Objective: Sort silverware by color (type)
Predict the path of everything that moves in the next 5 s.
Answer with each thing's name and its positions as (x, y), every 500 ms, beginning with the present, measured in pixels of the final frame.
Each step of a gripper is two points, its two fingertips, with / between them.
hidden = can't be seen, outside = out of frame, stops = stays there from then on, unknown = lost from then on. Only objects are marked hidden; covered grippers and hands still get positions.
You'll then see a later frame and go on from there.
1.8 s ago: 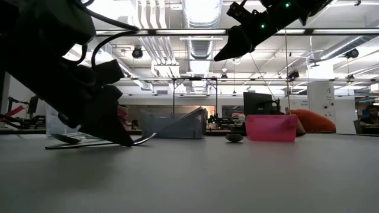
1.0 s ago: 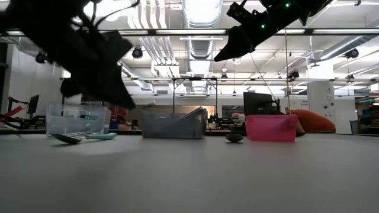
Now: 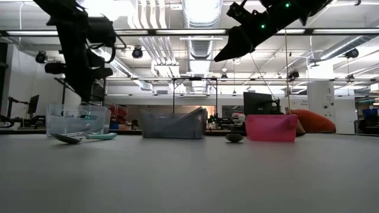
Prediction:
silver metal fork: (78, 95) (79, 105) (77, 119) (79, 124) (81, 129) stops
robot's left gripper: (86, 99)/(86, 99) (87, 110)/(87, 110) (82, 122)/(82, 122) (83, 124)/(84, 124) (87, 121)/(87, 121) (103, 102)/(103, 103) (113, 73)/(113, 73) (119, 47)/(119, 47) (124, 39)/(124, 39) (134, 31)/(134, 31) (131, 34)/(131, 34)
robot's right gripper: (214, 61)/(216, 60) (215, 62)/(217, 61) (215, 62)/(217, 61) (214, 62)/(217, 61) (214, 62)/(217, 61) (214, 61)/(216, 61) (213, 59)/(216, 61) (214, 62)/(219, 68) (213, 61)/(218, 67) (212, 97)/(217, 101) (214, 103)/(218, 104)

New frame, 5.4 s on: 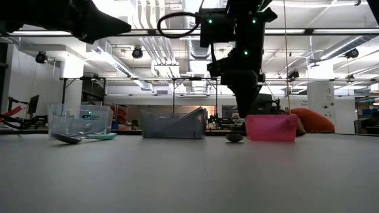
gray plastic bin: (174, 125) (174, 125) (174, 125) (174, 125) (174, 125) (160, 125) (156, 125) stops
spoon with teal and white handle: (235, 138) (235, 138) (235, 138) (235, 138) (235, 138) (185, 127) (166, 133) (148, 138) (135, 140) (135, 140) (143, 140)
robot's left gripper: (130, 29)/(130, 29) (126, 28)/(126, 28) (126, 28)/(126, 28) (126, 29)/(126, 29) (126, 29)/(126, 29) (126, 29)/(126, 29) (126, 29)/(126, 29) (122, 53)/(122, 54) (122, 59)/(122, 59) (128, 34)/(128, 34) (126, 34)/(126, 34)
robot's right gripper: (243, 118)/(245, 116) (242, 122)/(247, 120) (220, 120)/(229, 119) (228, 144)/(236, 140) (226, 142)/(229, 141) (186, 121)/(186, 121) (172, 125)/(172, 125) (154, 103)/(154, 103) (148, 108)/(148, 108) (133, 131)/(133, 131) (152, 137)/(152, 137)

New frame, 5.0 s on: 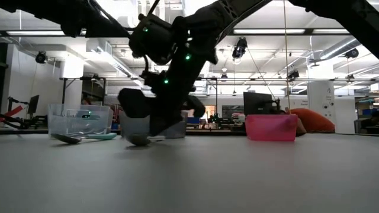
spoon with teal and white handle: (143, 140) (189, 140) (185, 143) (181, 145) (180, 146) (180, 146) (202, 142) (210, 130) (212, 113) (210, 84) (187, 57)
robot's left gripper: (126, 34)/(126, 34) (126, 34)/(126, 34) (126, 34)/(126, 34) (125, 19)/(125, 19) outside outside outside outside outside outside (131, 12)/(132, 4)
robot's right gripper: (152, 137)/(152, 137) (206, 141)/(206, 141) (213, 131)/(213, 131) (173, 103)/(179, 105) (167, 105)/(185, 112) (168, 139)/(186, 143) (204, 152)/(215, 149) (212, 150)/(213, 150) (210, 119)/(210, 119) (203, 79)/(204, 79) (176, 50)/(177, 50)

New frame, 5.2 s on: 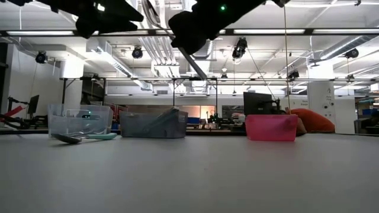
spoon with teal and white handle: (178, 46) (177, 45) (175, 43) (172, 41) (168, 38) (163, 38) (158, 40) (156, 15) (152, 4) (153, 6) (153, 7)
robot's left gripper: (135, 26)/(140, 19) (147, 24)/(153, 15) (149, 27)/(152, 24) (149, 23)/(149, 23) (141, 17)/(141, 17) (138, 16)/(138, 16) (136, 20)/(136, 20) outside outside (123, 1)/(123, 1) outside
robot's right gripper: (174, 46)/(175, 46) (173, 46)/(173, 46) (173, 47)/(174, 46) (171, 50)/(173, 48) (172, 47)/(176, 45) (174, 47)/(175, 47) (174, 48)/(177, 47) (190, 21)/(193, 24) (198, 12)/(199, 22) (184, 10)/(185, 19) (175, 10)/(177, 19)

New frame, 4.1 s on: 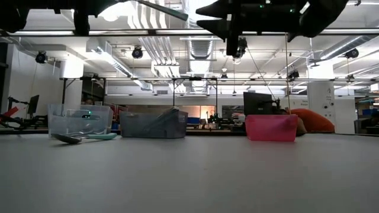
spoon with teal and white handle: (152, 5) (153, 6) (154, 7) (154, 9) (154, 10) (154, 11) (155, 16) (159, 39) (164, 69) (166, 93) (161, 100)
robot's left gripper: outside outside outside (127, 2)/(127, 2) (128, 4)/(128, 4) (127, 7)/(128, 5) (127, 16)/(131, 7) (118, 27)/(126, 20) (117, 35)/(126, 32) (100, 34)/(111, 36) (94, 37)/(105, 41)
robot's right gripper: (196, 13)/(196, 22) (180, 8)/(181, 17) (174, 12)/(175, 21) (173, 15)/(174, 23) (173, 16)/(174, 20) (174, 17)/(174, 18) (175, 19)/(176, 20) (180, 32)/(181, 33) (183, 66)/(183, 67) (171, 85)/(172, 85) (164, 95)/(165, 95)

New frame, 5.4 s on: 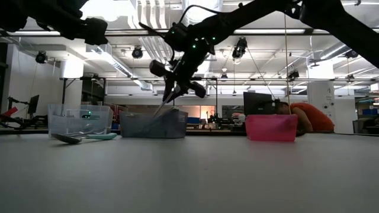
spoon with teal and white handle: (160, 109) (155, 119) (155, 121) (159, 123) (162, 123) stops
spoon with teal handle: (84, 138) (84, 138) (84, 138) (84, 138) (84, 138) (84, 138) (84, 138) (84, 138) (84, 138) (86, 138) (96, 138)
robot's left gripper: (94, 37)/(105, 41) (94, 37)/(105, 41) (94, 37)/(105, 41) (94, 37)/(105, 41) (95, 37)/(106, 41) (98, 37)/(109, 41) (130, 44)/(131, 33) (57, 119)/(62, 116) (72, 124)/(79, 126) (80, 129)/(88, 134) (79, 135)/(86, 141)
robot's right gripper: (164, 101)/(166, 102) (162, 100)/(168, 103) (148, 94)/(151, 95) (171, 118)/(171, 118) (185, 121)/(185, 121) (208, 114)/(208, 114) (213, 87)/(213, 87) (214, 72)/(214, 72) stops

